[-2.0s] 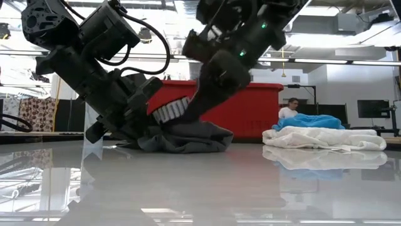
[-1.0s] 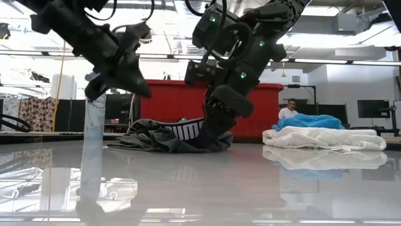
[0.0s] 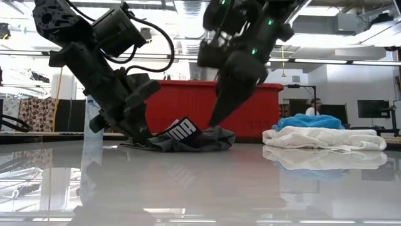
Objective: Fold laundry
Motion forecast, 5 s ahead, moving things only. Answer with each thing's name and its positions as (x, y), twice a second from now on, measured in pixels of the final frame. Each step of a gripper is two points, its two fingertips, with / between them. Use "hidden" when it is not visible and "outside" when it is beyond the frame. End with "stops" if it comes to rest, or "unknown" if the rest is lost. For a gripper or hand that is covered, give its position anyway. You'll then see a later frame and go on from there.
robot's left gripper: (152, 144)/(152, 144) (151, 146)/(151, 146) (144, 152)/(144, 152) (144, 152)/(144, 152) (143, 153)/(143, 153) (143, 153)/(143, 153) (144, 153)/(144, 153) (145, 152)/(145, 152) (145, 152)/(145, 152) (145, 151)/(145, 151) (158, 108)/(158, 108)
robot's right gripper: (212, 125)/(210, 127) (204, 88)/(202, 88) (191, 107)/(189, 108) (196, 115)/(193, 116) (196, 123)/(191, 124) (192, 131)/(189, 131) (179, 111)/(179, 111) (162, 101)/(162, 101) (160, 98)/(159, 99) (160, 92)/(157, 95) (186, 75)/(181, 83)

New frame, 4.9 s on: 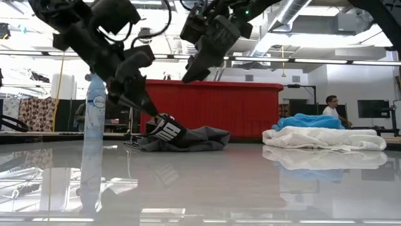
grey boxer briefs: (179, 136) (179, 136) (179, 137) (179, 137) (179, 137) (176, 138) (174, 138) (174, 138) (175, 138) (188, 137) (226, 130)
robot's left gripper: (157, 114)/(157, 114) (159, 95)/(159, 95) (168, 114)/(168, 114) (163, 121)/(163, 121) (177, 114)/(177, 114) (171, 143)/(171, 143) (168, 146)/(168, 146) (167, 146)/(167, 146) (167, 147)/(167, 147) (175, 129)/(175, 129) (183, 99)/(183, 99)
robot's right gripper: (188, 72)/(183, 81) (167, 98)/(166, 99) (183, 129)/(183, 130) (194, 94)/(193, 95) (204, 103)/(205, 103) (203, 121)/(213, 129) (192, 128)/(205, 139) (183, 145)/(197, 156) (187, 168)/(190, 171) (196, 144)/(197, 145) (231, 123)/(232, 124)

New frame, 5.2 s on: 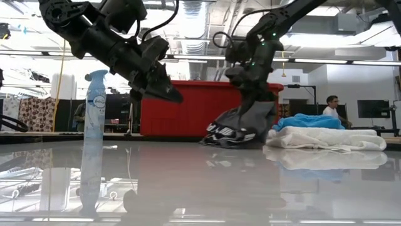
grey boxer briefs: (242, 126) (265, 121) (282, 111) (297, 109) (307, 110) (307, 112) (307, 114) (308, 114) (308, 114) (304, 117) (299, 119)
robot's left gripper: (183, 100)/(183, 100) (178, 107)/(178, 107) stops
robot's right gripper: (243, 117)/(244, 117) (259, 106)/(260, 107) (278, 94)/(279, 95) (307, 97)/(308, 97) (325, 114)/(326, 114) (321, 117)/(325, 116) (311, 109)/(324, 107) (293, 89)/(305, 89) (292, 83)/(293, 84) (292, 120)/(293, 120) (280, 109)/(282, 109)

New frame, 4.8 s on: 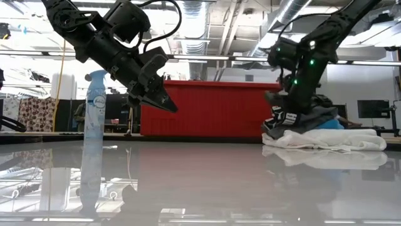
dark blue jeans: hidden hidden hidden hidden hidden hidden hidden hidden hidden (233, 94) (218, 47)
robot's left gripper: (177, 110)/(177, 110) (186, 95)/(187, 93) (189, 31)/(191, 27) (174, 38)/(177, 36) (161, 53)/(165, 52) (172, 74)/(175, 73) stops
robot's right gripper: (284, 125)/(287, 125) (276, 66)/(278, 67) (242, 22)/(245, 23) (235, 50)/(242, 51) (227, 103)/(234, 102) (218, 113)/(223, 111) (239, 113)/(245, 108) (236, 118)/(242, 117) (241, 132)/(242, 132) (233, 69)/(233, 69) outside

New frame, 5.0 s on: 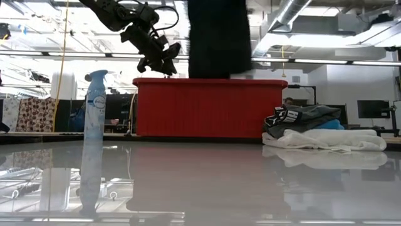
dark blue jeans: (218, 47) (200, 113) (154, 113) (200, 113) (200, 113) (200, 113) (200, 113) (200, 113) (200, 113) (194, 99) (197, 83)
robot's left gripper: (173, 74)/(176, 73) (172, 78)/(175, 77) (174, 28)/(176, 25) outside (194, 21)/(190, 11) (184, 2)/outside outside (182, 19)/(173, 10) (182, 37)/(182, 37) outside outside

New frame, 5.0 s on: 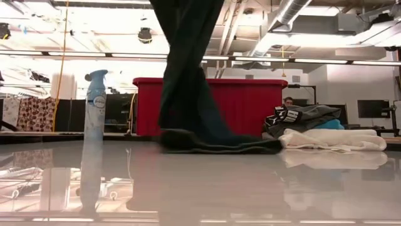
dark blue jeans: (197, 83) (204, 80) (194, 82) (224, 81) (256, 81) (240, 90) (204, 104) (182, 113) stops
robot's left gripper: outside outside outside outside (176, 1)/outside outside outside (102, 64)/(111, 53) (102, 114)/(117, 101) (102, 128)/(117, 117) (126, 139)/(138, 129)
robot's right gripper: outside outside (242, 8)/(242, 9) outside outside (141, 7)/(142, 9) outside outside outside outside outside

